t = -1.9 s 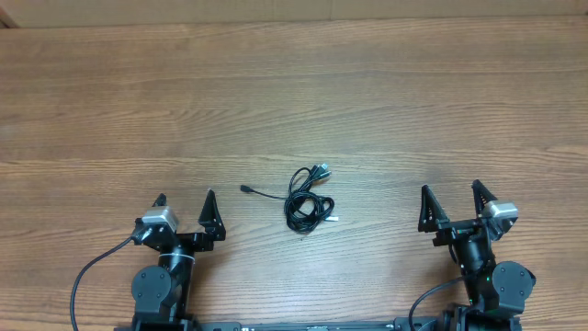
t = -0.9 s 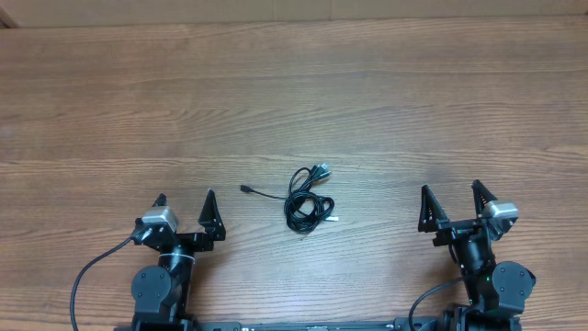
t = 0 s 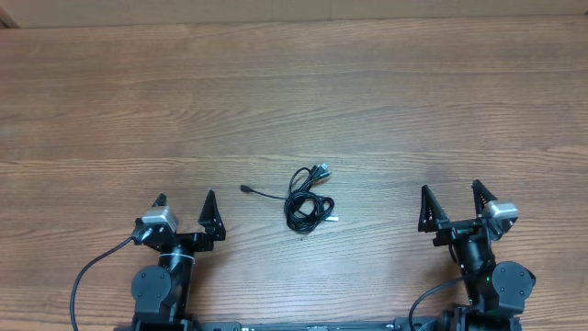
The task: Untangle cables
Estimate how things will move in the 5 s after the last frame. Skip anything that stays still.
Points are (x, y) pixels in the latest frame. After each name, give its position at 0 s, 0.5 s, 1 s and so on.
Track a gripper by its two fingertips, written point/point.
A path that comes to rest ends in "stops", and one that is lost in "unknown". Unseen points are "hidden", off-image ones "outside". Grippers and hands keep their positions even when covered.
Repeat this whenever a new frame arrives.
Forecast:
tangled black cable bundle: (305, 200) (305, 200) (305, 200) (305, 200) (305, 200) (305, 200) (305, 200) (305, 200) (305, 201) (318, 203) (347, 208)
robot's left gripper: (166, 195)/(210, 191) (165, 194)/(211, 192) (169, 195)/(215, 194) (169, 206)/(215, 205) (167, 197)/(216, 193) (215, 179)/(262, 186) (249, 201)/(293, 201) (263, 212)/(306, 200) (285, 215)/(288, 214) (311, 201)/(313, 201) (336, 203)/(337, 204)

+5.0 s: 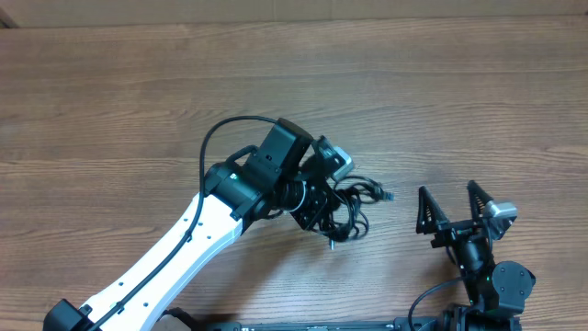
tangled black cable bundle: (347, 208) (364, 222) (367, 193) (376, 187) (384, 190) (391, 194) (395, 198) (391, 213) (389, 230) (393, 229) (392, 211)
robot's left gripper: (336, 203)/(337, 204) (368, 212)/(369, 214) (364, 183)/(365, 184) (368, 168)/(369, 170) (385, 179)/(387, 181) (326, 165)/(369, 211) (311, 170)/(360, 208) (325, 161)/(361, 223) (383, 182)/(391, 231) (389, 203)/(389, 205) (344, 151)/(345, 151)
robot's right gripper: (423, 188)/(466, 182) (399, 209)/(427, 190) (403, 194)/(428, 182) (393, 215)/(408, 189) (399, 205)/(399, 205) (409, 192)/(410, 192) (407, 199)/(407, 199) (402, 212)/(402, 212) (396, 229)/(396, 229) (397, 234)/(395, 223) (399, 218)/(396, 202)

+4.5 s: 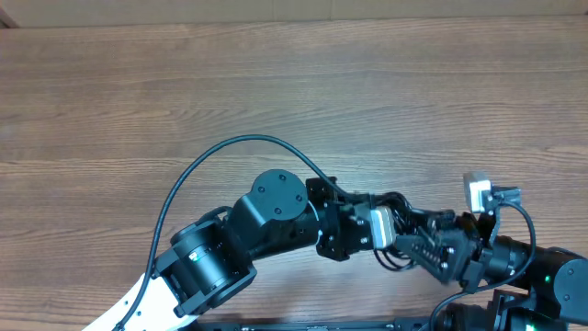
tangled black cable bundle: (393, 229) (392, 211) (391, 193) (389, 182) (385, 175) (389, 161) (395, 148) (395, 145) (386, 157) (389, 159) (395, 150)
robot's left gripper: (389, 203)/(389, 205) (344, 151)/(345, 151) (373, 173)/(373, 174) (366, 159)/(368, 161) (317, 125)/(368, 160) (308, 135)/(359, 177) (319, 154)/(372, 177) (320, 160)/(372, 169) (350, 161)/(387, 162) (365, 156)/(372, 156) (360, 147)/(363, 145)
robot's right gripper: (397, 234)/(395, 223) (399, 218)/(396, 202) (400, 199)/(400, 197) (400, 194)/(400, 194) (403, 188)/(403, 188) (409, 177)/(409, 177) (419, 162)/(419, 162) (418, 161)/(418, 161) (410, 171)/(410, 171) (408, 174)/(408, 175) (409, 174)/(402, 182)

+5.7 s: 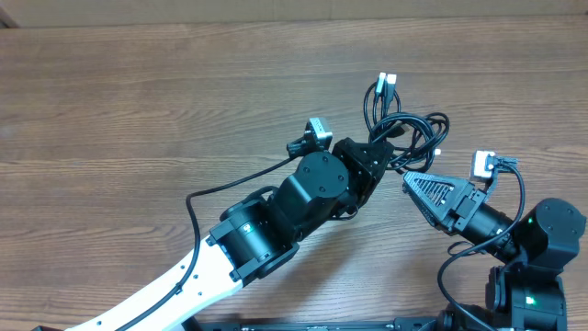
tangled black cable bundle: (403, 134) (401, 137) (400, 140) (410, 150) (420, 160) (428, 166) (423, 159) (406, 150) (383, 142) (383, 142) (387, 144)
robot's left gripper: (390, 149)/(391, 147) (390, 153)/(391, 152) (388, 155)/(388, 155) (400, 170)/(401, 170) (411, 179)/(411, 179) (412, 180)/(412, 180) (404, 174)/(404, 174) (383, 153)/(383, 153) (366, 145)/(366, 145) (355, 139)/(355, 139) (378, 155)/(378, 155)
robot's right gripper: (406, 176)/(405, 182) (407, 174)/(409, 179) (409, 173)/(411, 177) (418, 163)/(421, 167) (433, 163)/(438, 173) (441, 164)/(448, 176) (440, 178)/(449, 189) (423, 183)/(433, 194) (399, 184)/(403, 191) (399, 185)/(403, 195) (406, 174)/(413, 186)

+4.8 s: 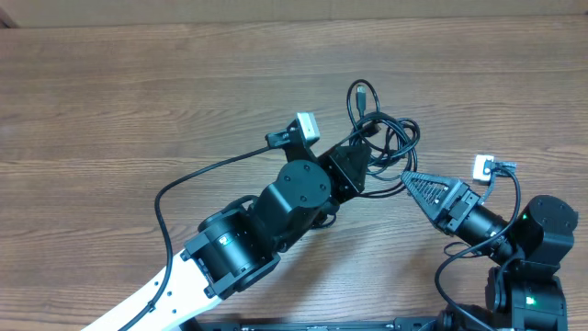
tangled black cable bundle: (382, 142) (395, 148) (400, 150) (386, 143) (399, 150) (408, 158) (413, 165) (410, 167) (402, 166) (377, 192) (378, 213)
robot's left gripper: (366, 147)/(366, 147) (392, 159)/(392, 159) (380, 155)/(381, 155) (371, 149)/(371, 148) (381, 157)/(381, 157) (404, 178)/(404, 178) (399, 167)/(399, 167) (400, 159)/(400, 159) (391, 165)/(391, 165) (369, 179)/(369, 179) (371, 198)/(371, 198)
robot's right gripper: (403, 176)/(409, 186) (412, 174)/(425, 193) (399, 184)/(409, 197) (397, 186)/(404, 195) (406, 173)/(416, 185) (437, 160)/(456, 185) (434, 177)/(459, 202) (430, 194)/(460, 220) (402, 206)/(433, 217) (387, 208)/(410, 189) (394, 200)/(395, 198)

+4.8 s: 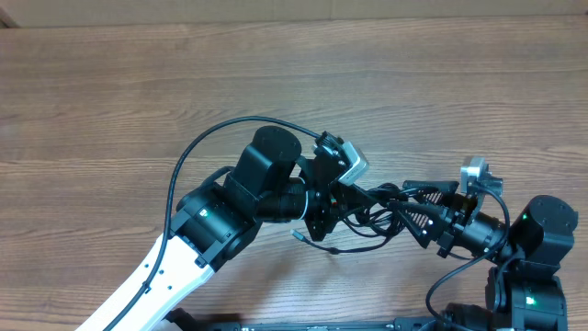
tangled black cable bundle: (374, 213) (385, 213) (404, 168) (406, 162) (403, 163) (391, 171) (373, 177) (343, 177) (320, 177) (338, 187) (355, 197)
robot's left gripper: (371, 201)/(371, 201) (344, 166)/(380, 198) (339, 185)/(379, 188) (387, 198)/(402, 193) (374, 194)/(389, 188) (338, 162)/(338, 162) (287, 134)/(288, 134) (256, 124)/(256, 124) (300, 128)/(301, 128) (362, 138)/(362, 138) (373, 123)/(373, 123)
robot's right gripper: (392, 201)/(402, 186) (393, 201)/(393, 201) (417, 163)/(417, 163) (419, 160)/(420, 160) (415, 164)/(415, 164) (404, 175)/(404, 175) (398, 188)/(398, 188) (399, 188)/(409, 189) (397, 189)/(418, 193) (396, 192)/(417, 194) (385, 213)/(404, 201)

